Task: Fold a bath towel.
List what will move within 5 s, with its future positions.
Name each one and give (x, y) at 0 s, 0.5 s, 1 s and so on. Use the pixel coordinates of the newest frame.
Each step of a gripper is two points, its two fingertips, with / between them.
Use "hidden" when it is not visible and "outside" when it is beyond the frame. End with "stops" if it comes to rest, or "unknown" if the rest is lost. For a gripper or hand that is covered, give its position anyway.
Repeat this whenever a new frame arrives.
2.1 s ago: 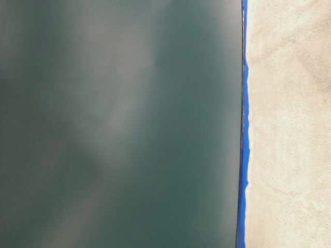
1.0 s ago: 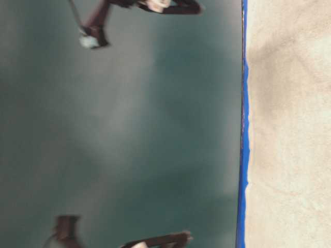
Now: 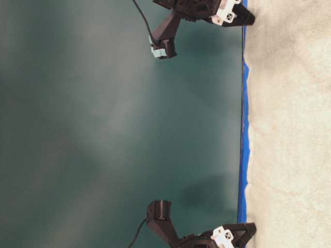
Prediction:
cream bath towel: (290, 124) (288, 125) (261, 127) (287, 124) (324, 116) hidden hidden hidden hidden hidden hidden
left gripper: (255, 229)/(254, 225) (247, 241)/(247, 238) (184, 247)/(182, 247) outside outside outside outside outside outside outside outside
right gripper: (254, 21)/(254, 18) (252, 20)/(252, 17) (197, 11)/(197, 8) outside outside outside outside outside outside outside outside

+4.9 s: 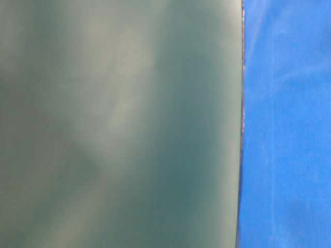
cream bath towel: hidden hidden (261, 124) (208, 128) (170, 133) (215, 127) (271, 117) (288, 109) (295, 105) stops
right gripper: outside outside outside (74, 2)/(76, 0) outside outside (182, 17)/(181, 13) (203, 51)/(202, 46) outside outside outside

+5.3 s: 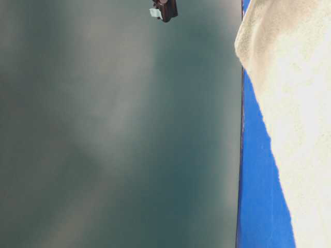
cream bath towel: (296, 103) (295, 101) (296, 113) (300, 138) (302, 147) (299, 146) stops
right gripper: outside outside (269, 85)/(267, 80) (297, 152)/(295, 145) (323, 197)/(313, 170) (285, 157)/(271, 124) (246, 101)/(235, 75) (237, 63)/(229, 40) (240, 38)/(232, 17) (246, 30)/(236, 10) (253, 17)/(243, 4)

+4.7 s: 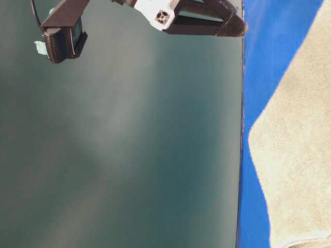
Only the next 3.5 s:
cream bath towel: (297, 147) (297, 147) (274, 163) (284, 132) (290, 127) (290, 132) stops
left gripper: outside outside (217, 158)/(215, 145) (269, 55)/(263, 46) (282, 33)/(270, 26) (262, 49)/(256, 46) outside outside
right gripper: (247, 29)/(236, 10) (257, 8)/(248, 0) outside outside outside outside outside outside

